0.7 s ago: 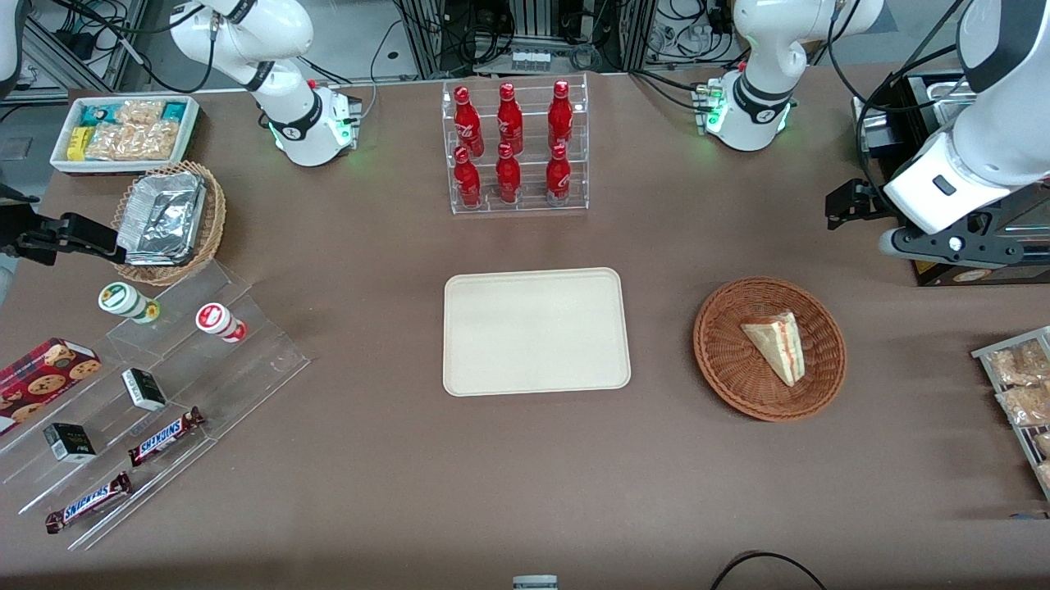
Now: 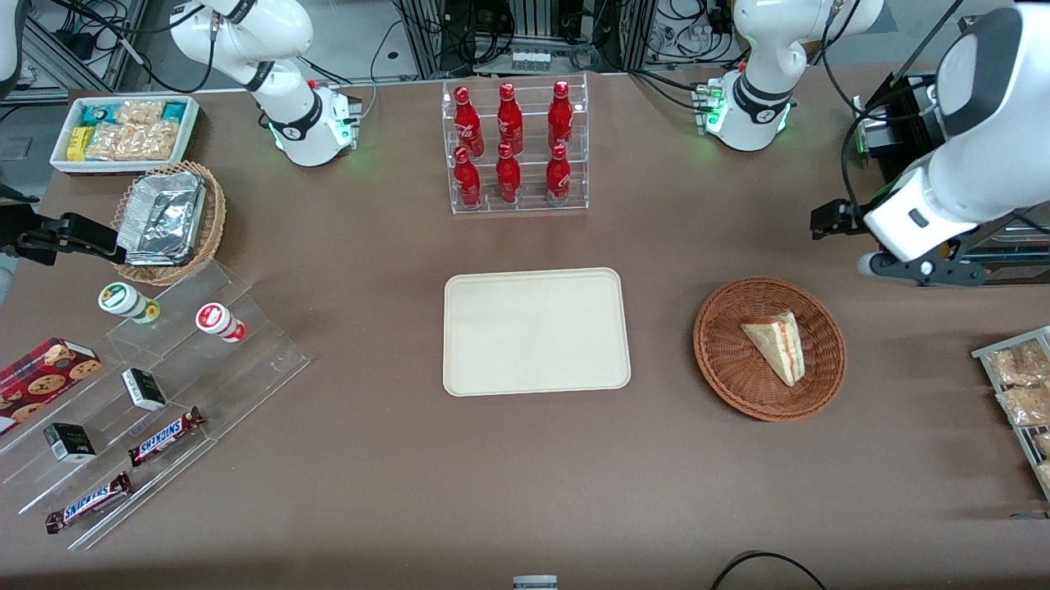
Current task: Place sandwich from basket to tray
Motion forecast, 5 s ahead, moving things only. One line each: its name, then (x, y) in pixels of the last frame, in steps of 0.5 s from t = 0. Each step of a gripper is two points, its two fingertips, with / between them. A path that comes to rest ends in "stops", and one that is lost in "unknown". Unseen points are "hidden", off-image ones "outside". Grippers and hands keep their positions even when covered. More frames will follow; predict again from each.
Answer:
triangular sandwich: (778, 346) (778, 346) (778, 346) (778, 346) (778, 346) (778, 346) (779, 347) (765, 346) (697, 339) (615, 336) (559, 333)
gripper: (817, 233)/(879, 240) (783, 272)/(836, 278) (773, 296)/(822, 297) (777, 321)/(819, 305) (775, 334)/(809, 310) (766, 340)/(798, 316) (773, 336)/(784, 328) (773, 335)/(779, 331) (696, 318)/(704, 316) (600, 317)/(607, 315) (545, 314)/(551, 311)

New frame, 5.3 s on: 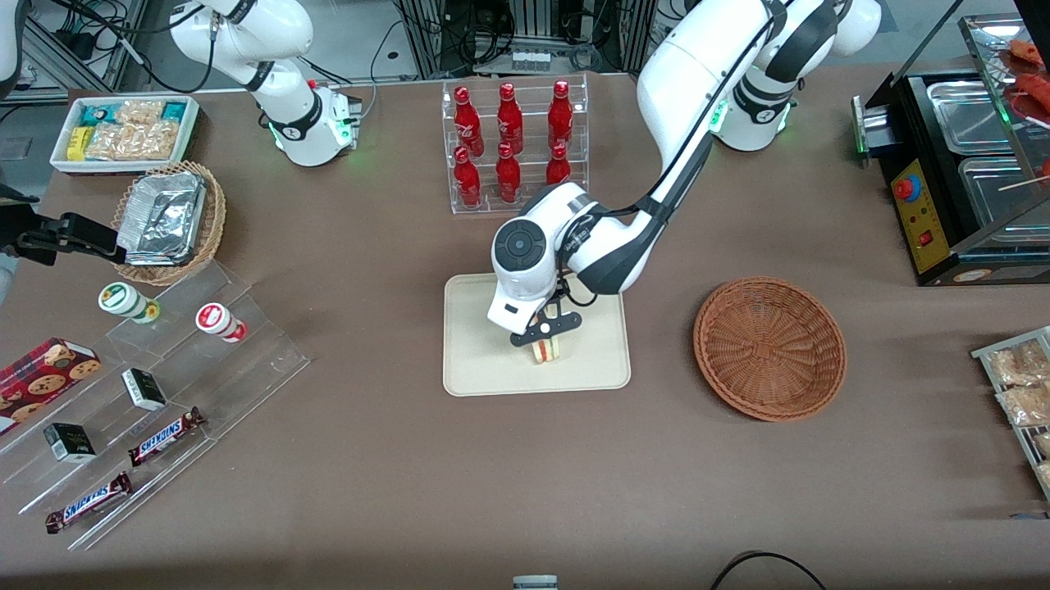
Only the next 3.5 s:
gripper: (534, 310)/(541, 308) (532, 318)/(538, 315) (531, 319)/(538, 317) (511, 326)/(549, 312) (522, 317)/(569, 303) (616, 327)/(670, 321) (728, 330)/(785, 322) (791, 292)/(853, 295)

